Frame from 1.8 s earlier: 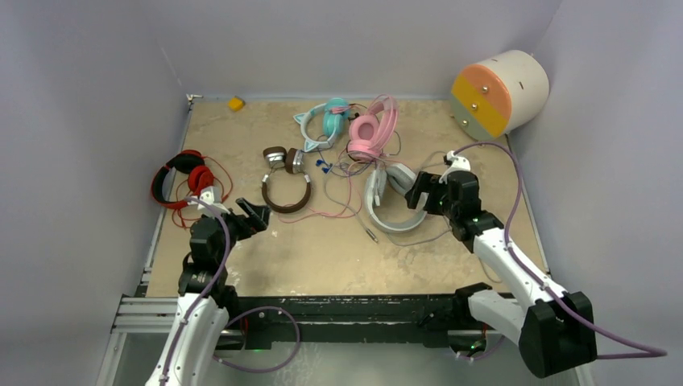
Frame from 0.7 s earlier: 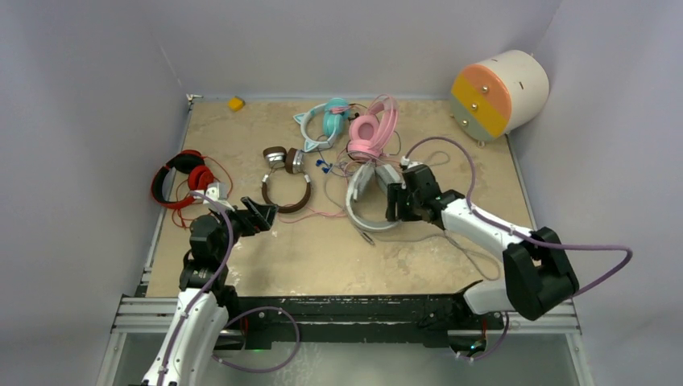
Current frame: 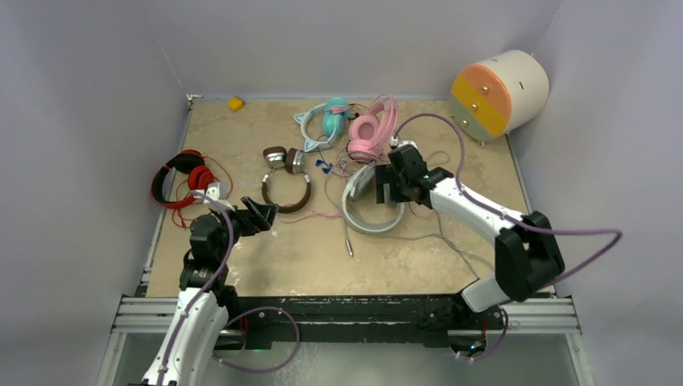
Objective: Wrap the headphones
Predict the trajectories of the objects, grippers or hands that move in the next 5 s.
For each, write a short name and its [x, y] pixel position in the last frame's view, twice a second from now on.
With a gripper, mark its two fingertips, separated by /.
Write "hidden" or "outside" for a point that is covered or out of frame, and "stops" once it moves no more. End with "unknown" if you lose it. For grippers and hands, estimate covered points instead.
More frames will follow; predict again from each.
white headphones with grey cable: [374, 197] [405, 176] [431, 162] [438, 177] [442, 189] [437, 194] [429, 202] [425, 206] [423, 208] [415, 220] [394, 227]
robot's left gripper: [254, 210]/[277, 206] [254, 209]/[277, 206] [257, 208]/[279, 206] [291, 225]/[308, 227] [314, 242]/[315, 242] [326, 204]/[327, 203] [329, 136]/[330, 135] [368, 188]/[373, 187] [363, 231]/[366, 231] [284, 207]/[285, 206] [275, 207]/[295, 198]
robot's right gripper: [381, 196]/[411, 193] [391, 192]/[404, 191] [472, 158]/[488, 164] [480, 174]/[496, 180] [468, 186]/[484, 191] [462, 190]/[478, 195] [453, 198]/[468, 202] [447, 201]/[462, 205] [447, 202]/[462, 206] [443, 214]/[457, 219] [414, 228]/[426, 234]

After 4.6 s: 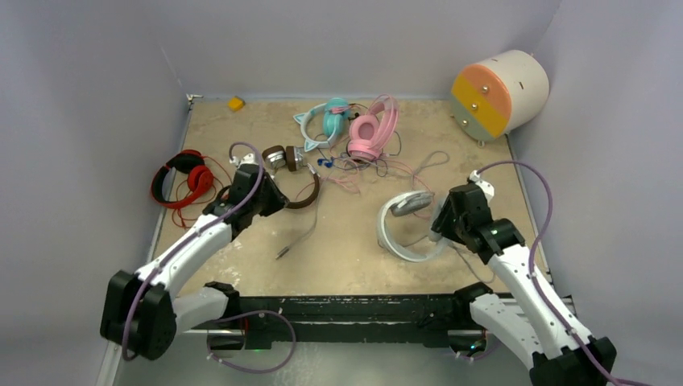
white headphones with grey cable: [412, 225] [388, 227] [385, 228] [383, 228] [383, 228] [380, 226] [380, 226] [379, 225] stops
robot's left gripper: [285, 202]/[287, 200] [270, 215]/[293, 203] [311, 253]/[336, 248] [342, 266]/[367, 263] [347, 257]/[366, 251] [340, 238]/[350, 234] [346, 202]/[358, 198] [330, 217]/[351, 213] [337, 245]/[356, 243] [340, 256]/[356, 250] [334, 254]/[351, 245]
robot's right gripper: [435, 223]/[448, 229] [407, 227]/[419, 233] [391, 217]/[420, 226] [402, 203]/[434, 207] [398, 194]/[426, 199] [388, 210]/[413, 212] [386, 223]/[409, 226] [392, 218]/[418, 220] [392, 218]/[419, 220] [390, 225]/[415, 231] [391, 226]/[405, 235]

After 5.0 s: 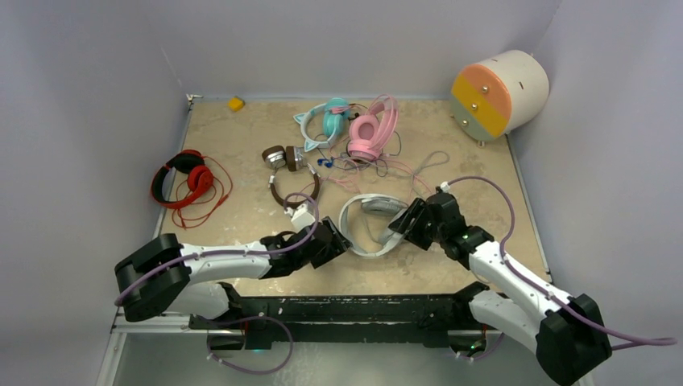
white headphones with grey cable: [374, 224] [369, 228] [368, 228] [361, 224] [343, 206] [337, 204] [341, 206] [346, 212] [348, 210] [342, 181] [326, 162]
robot's left gripper: [333, 252]/[350, 243] [331, 237]/[350, 227] [330, 239]/[339, 235] [324, 230]/[327, 230] [297, 213]/[300, 213] [293, 210]/[295, 210] [306, 212]/[308, 211] [316, 212]/[317, 212] [321, 211]/[323, 212] [309, 184]/[312, 183] [279, 165]/[282, 164]
robot's right gripper: [390, 226]/[403, 236] [385, 228]/[398, 237] [385, 229]/[397, 238] [385, 212]/[410, 222] [412, 213]/[442, 221] [392, 233]/[417, 230] [372, 231]/[391, 217] [356, 223]/[372, 203] [345, 221]/[348, 213] [344, 257]/[343, 253] [336, 270]/[335, 265]

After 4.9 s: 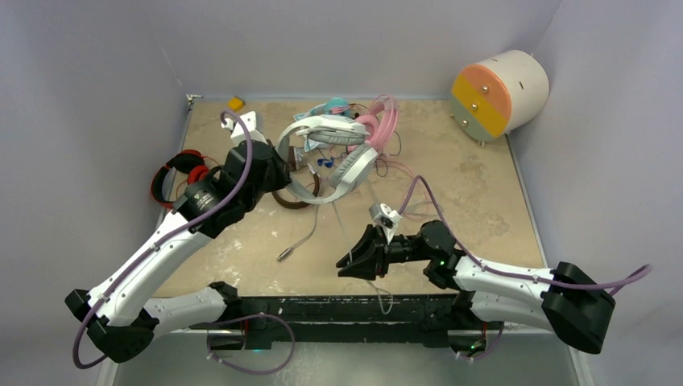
white headphones with grey cable: [327, 159] [324, 174] [324, 193] [326, 193] [331, 175] [341, 167] [344, 164] [346, 159] [343, 148] [325, 135] [317, 157]
robot's left gripper: [286, 165]/[288, 165] [274, 173]/[277, 173] [279, 186]/[282, 186] [282, 192]/[284, 192] [288, 178]/[290, 177] [299, 169]/[301, 169] [303, 168]/[305, 168] [303, 164]/[305, 164] [303, 156]/[305, 156] [278, 139]/[280, 138] [271, 160]/[273, 159]
robot's right gripper: [337, 273]/[336, 266] [333, 247]/[333, 245] [351, 224]/[352, 222] [357, 232]/[363, 223] [354, 245]/[374, 225] [337, 238]/[354, 212] [323, 238]/[336, 210] [308, 240]/[319, 218] [313, 245]/[313, 245] [324, 266]/[324, 266] [342, 230]/[343, 230]

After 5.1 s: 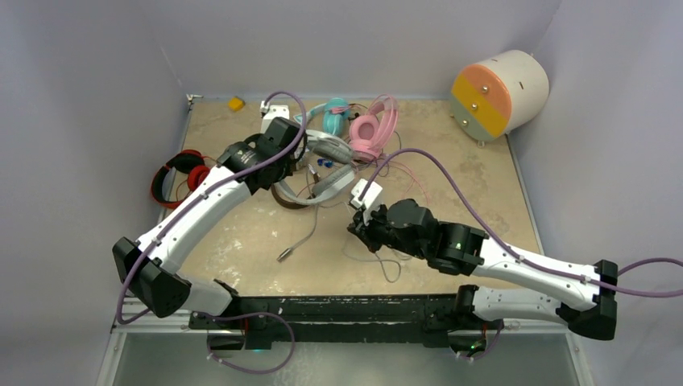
white headphones with grey cable: [316, 168] [323, 193] [328, 199] [333, 204] [338, 213] [343, 224] [344, 225] [345, 224] [344, 218] [345, 215] [345, 205]
robot's left gripper: [273, 165]/[276, 166] [283, 183]/[286, 183] [294, 192]/[297, 192] [297, 194]/[299, 195] [295, 204]/[297, 205] [305, 212]/[307, 213] [312, 221]/[314, 222] [314, 221]/[316, 221] [311, 211]/[313, 212] [315, 211]/[317, 212] [313, 202]/[315, 202]
robot's right gripper: [348, 226]/[348, 226] [372, 203]/[373, 202] [376, 186]/[378, 185] [380, 181]/[385, 177] [379, 165]/[386, 161] [371, 161]/[377, 157] [366, 149]/[368, 147] [380, 156]/[386, 153] [391, 199]/[412, 190] [371, 219]/[387, 204] [381, 213]/[401, 203]

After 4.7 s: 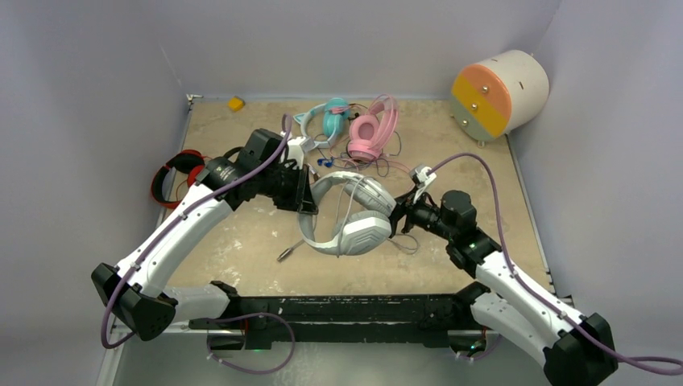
white headphones with grey cable: [347, 213] [343, 197] [341, 185] [343, 185] [329, 177] [296, 159] [271, 150] [294, 172] [318, 195] [325, 210] [326, 193]
robot's left gripper: [316, 211]/[318, 211] [308, 193]/[310, 193] [311, 191]/[313, 191] [313, 193]/[315, 193] [307, 172]/[309, 171] [271, 156]/[273, 155] [237, 175]/[239, 174] [243, 179]/[245, 178] [280, 189]/[282, 189] [287, 200]/[290, 200] [298, 208]/[300, 209]
robot's right gripper: [369, 217]/[385, 203] [385, 219]/[406, 207] [370, 229]/[385, 210] [360, 197]/[376, 182] [356, 220]/[356, 220] [352, 247]/[352, 247] [347, 243]/[347, 242] [341, 221]/[341, 221] [340, 205]/[340, 205] [363, 184]/[366, 181] [375, 195]/[381, 191]

